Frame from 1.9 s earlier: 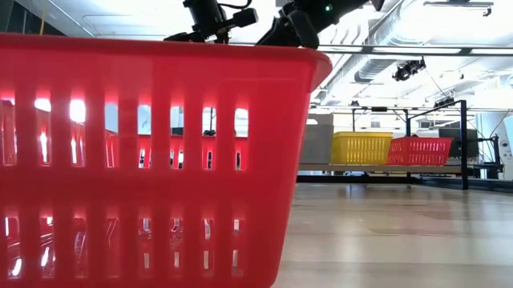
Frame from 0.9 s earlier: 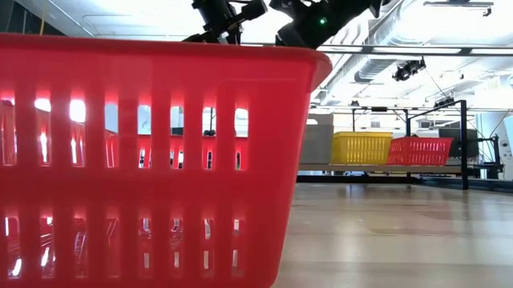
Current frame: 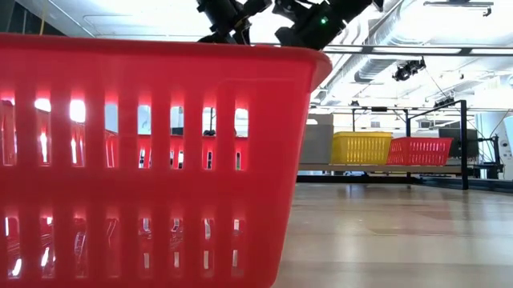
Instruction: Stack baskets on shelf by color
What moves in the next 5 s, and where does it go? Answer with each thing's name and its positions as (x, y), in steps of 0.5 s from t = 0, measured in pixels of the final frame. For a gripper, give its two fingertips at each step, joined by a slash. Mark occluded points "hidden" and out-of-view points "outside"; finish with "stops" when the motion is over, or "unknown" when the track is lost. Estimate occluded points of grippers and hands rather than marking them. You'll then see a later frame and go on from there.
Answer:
red slotted basket: hidden (289, 93) (322, 87) (355, 81) (388, 75) (398, 96) (409, 116) (408, 119) (408, 122) (415, 128) (421, 141)
robot's left gripper: (254, 62)/(255, 62) (256, 59)/(264, 53) (255, 60)/(261, 54) (253, 61)/(259, 57) (253, 62)/(258, 57) (256, 59)/(262, 54) stops
robot's right gripper: (271, 90)/(271, 90) (279, 83)/(279, 83) (298, 85)/(298, 85) (341, 75)/(341, 75) (388, 79)/(388, 79) (414, 104)/(414, 104) (422, 122)/(422, 122) (422, 127)/(422, 127) (420, 126)/(420, 126) stops

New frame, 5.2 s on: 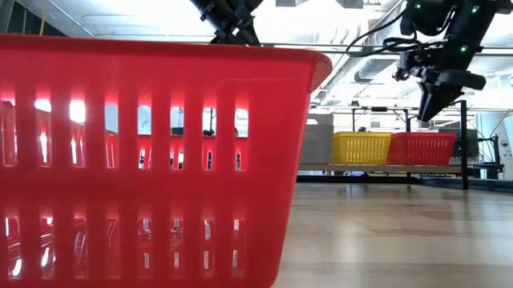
gray plastic bin: hidden hidden hidden hidden hidden hidden (511, 140) hidden hidden hidden (511, 152)
robot's left gripper: (256, 59)/(262, 54) (256, 58)/(262, 53) (256, 58)/(262, 53) (255, 59)/(261, 55) (245, 69)/(249, 64) (246, 64)/(249, 59) (245, 62)/(250, 56) (226, 65)/(231, 58) (225, 56)/(231, 48) stops
robot's right gripper: (421, 130)/(419, 129) (419, 129)/(417, 129) (422, 153)/(420, 152) (419, 153)/(419, 151) (425, 112)/(427, 114) (476, 73)/(479, 80) outside outside outside outside outside

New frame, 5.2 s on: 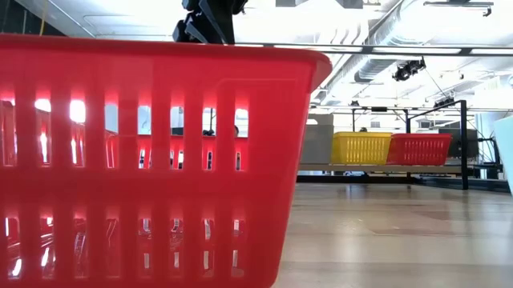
gray plastic bin: (511, 152) (479, 112) (398, 60) (324, 53) (313, 74) (306, 95) (305, 102) (304, 106) (303, 114) (303, 118) (305, 125)
robot's left gripper: (225, 57)/(232, 49) (225, 69)/(230, 63) (218, 81)/(222, 78) (212, 86)/(216, 83) (212, 86)/(217, 83) (211, 86)/(217, 83) (211, 86)/(218, 83) (211, 86)/(218, 83) (211, 86)/(218, 83) (211, 86)/(218, 83) (207, 85)/(213, 81)
robot's right gripper: outside outside (405, 70)/(405, 70) (324, 69)/(324, 69) (322, 94)/(322, 94) (316, 113)/(316, 113) (316, 115)/(316, 115) (312, 114)/(312, 114) (312, 114)/(310, 114) (311, 114)/(310, 112) (313, 105)/(313, 103)

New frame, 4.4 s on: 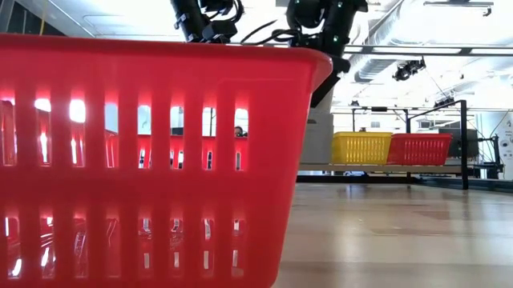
gray plastic bin: (303, 117) (304, 124) (305, 130) stops
yellow slotted basket: hidden hidden hidden hidden hidden hidden hidden hidden hidden (52, 64) (125, 54)
robot's left gripper: (211, 86)/(218, 83) (212, 86)/(218, 82) (181, 67)/(185, 62) (126, 50)/(132, 43) (24, 65)/(34, 59) outside outside outside outside outside (128, 61)/(128, 61)
robot's right gripper: (312, 114)/(310, 113) (313, 110)/(311, 108) (304, 83)/(306, 83) (300, 71)/(302, 75) (307, 64)/(307, 68) (310, 57)/(309, 61) (311, 55)/(310, 60) (312, 54)/(310, 59) (322, 41)/(317, 48) outside/(322, 9) outside

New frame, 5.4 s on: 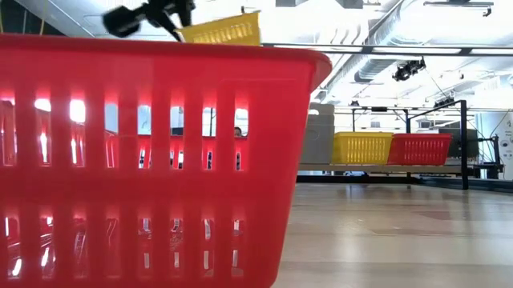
yellow slotted basket: (222, 42) (266, 47) (278, 42) (281, 45) (289, 57) (328, 63) (356, 55) (373, 67) (359, 90) (360, 106) (361, 122)
robot's left gripper: (194, 56)/(194, 56) (242, 63)/(242, 63) (249, 51)/(249, 51) (252, 42)/(252, 42) (251, 45)/(256, 40) stops
robot's right gripper: outside (270, 13)/(265, 15) (286, 43)/(281, 43) (284, 68)/(284, 68) (289, 70)/(289, 70) (321, 75)/(321, 75) (355, 62)/(355, 62) (375, 75)/(375, 75) (363, 101)/(363, 101) (364, 119)/(364, 119) (361, 136)/(360, 136)

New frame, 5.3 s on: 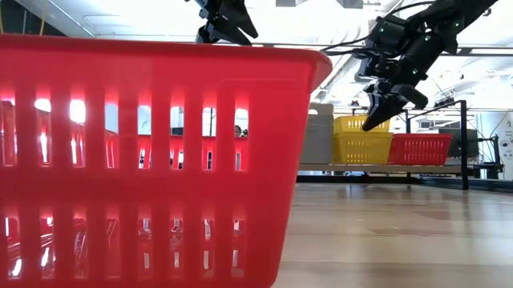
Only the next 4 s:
yellow slotted basket: (362, 131) (362, 140) (362, 145) (362, 145) (362, 145) (362, 145) (362, 145) (362, 145) hidden
red slotted basket: (151, 162) (151, 162) (151, 162) (151, 162) (151, 162) (164, 162) (230, 158) (256, 156) (254, 148)
robot's left gripper: (252, 47)/(257, 39) (244, 52)/(250, 44) (194, 72)/(201, 65) (161, 72)/(167, 63) (125, 56)/(138, 46) (112, 93)/(135, 82) (113, 170)/(143, 161) (129, 159)/(160, 147) (156, 138)/(191, 117)
robot's right gripper: (362, 138)/(361, 138) (365, 127)/(362, 126) (363, 95)/(364, 98) (353, 70)/(355, 77) (358, 63)/(355, 71) (379, 63)/(371, 72) (386, 67)/(377, 74) stops

